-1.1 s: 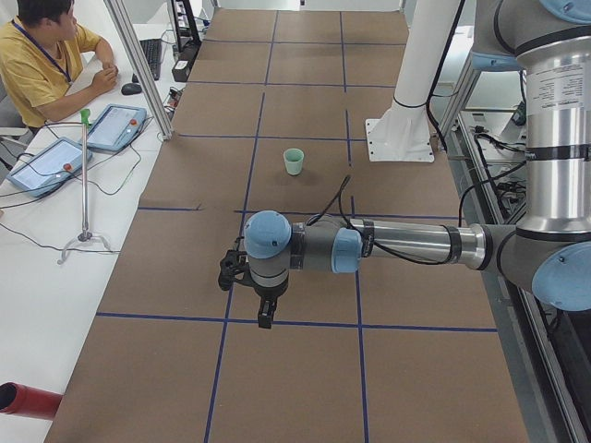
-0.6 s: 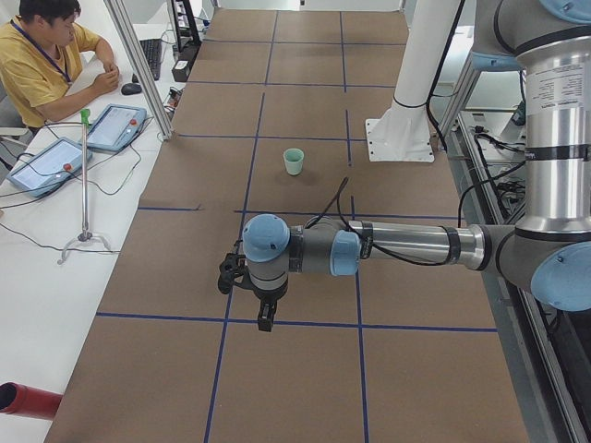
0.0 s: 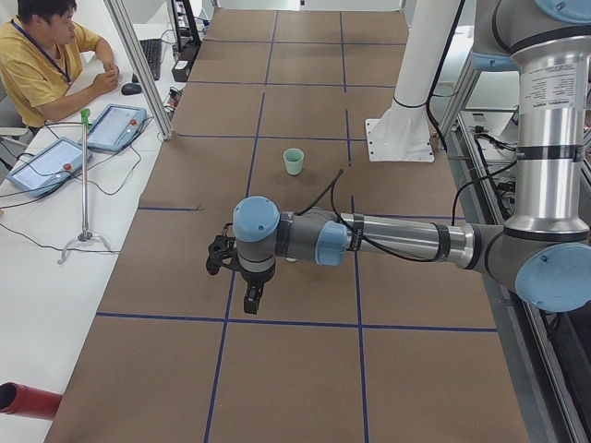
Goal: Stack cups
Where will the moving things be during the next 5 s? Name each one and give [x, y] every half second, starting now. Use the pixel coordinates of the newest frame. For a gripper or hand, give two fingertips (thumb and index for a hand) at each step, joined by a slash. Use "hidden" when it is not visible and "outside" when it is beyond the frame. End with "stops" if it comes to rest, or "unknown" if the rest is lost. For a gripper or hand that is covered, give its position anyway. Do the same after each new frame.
pale green cup: [292, 246] [292, 246] [292, 246] [292, 246] [292, 243] [292, 239] [290, 230] [279, 192] [274, 157] [282, 145] [289, 149]
black robot gripper: [249, 313]/[253, 303] [261, 299]/[264, 289] [273, 285]/[275, 276] [285, 271]/[287, 262] [288, 264]/[289, 255] [290, 256]/[290, 248] [290, 243]/[290, 235] [281, 199]/[279, 193] [278, 160]/[276, 155] [287, 147]/[284, 143] [293, 147]/[292, 143]
human hand on the left: [110, 70]/[117, 72] [100, 65]/[106, 68] [89, 59]/[96, 64] [79, 54]/[85, 59] [63, 80]/[67, 86] [47, 108]/[49, 114] [33, 132]/[33, 138] [33, 132]/[34, 138] [34, 131]/[35, 136] [53, 97]/[56, 102] [78, 73]/[83, 77]

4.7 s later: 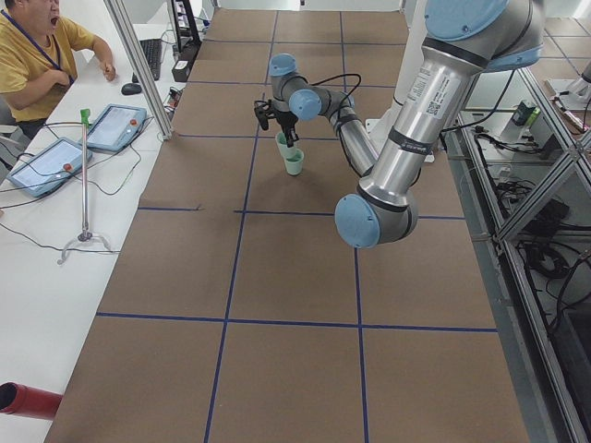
pale green cup: [286, 145] [291, 152] [295, 158] stops
black robot gripper: [292, 146]/[289, 142] [294, 148]/[294, 144] [296, 151]/[298, 147] [283, 167]/[285, 162] [271, 182]/[271, 177] [275, 230]/[275, 223] [282, 285]/[283, 276] [288, 337]/[290, 326] [285, 335]/[288, 324] stops
human hand on the left: [66, 75]/[69, 80] [88, 71]/[93, 75] [110, 67]/[116, 69] [109, 67]/[116, 69] [109, 67]/[115, 68] [109, 67]/[115, 69] [108, 67]/[115, 70] [108, 67]/[115, 70] [108, 67]/[115, 70] [107, 66]/[113, 69] [103, 62]/[110, 66]

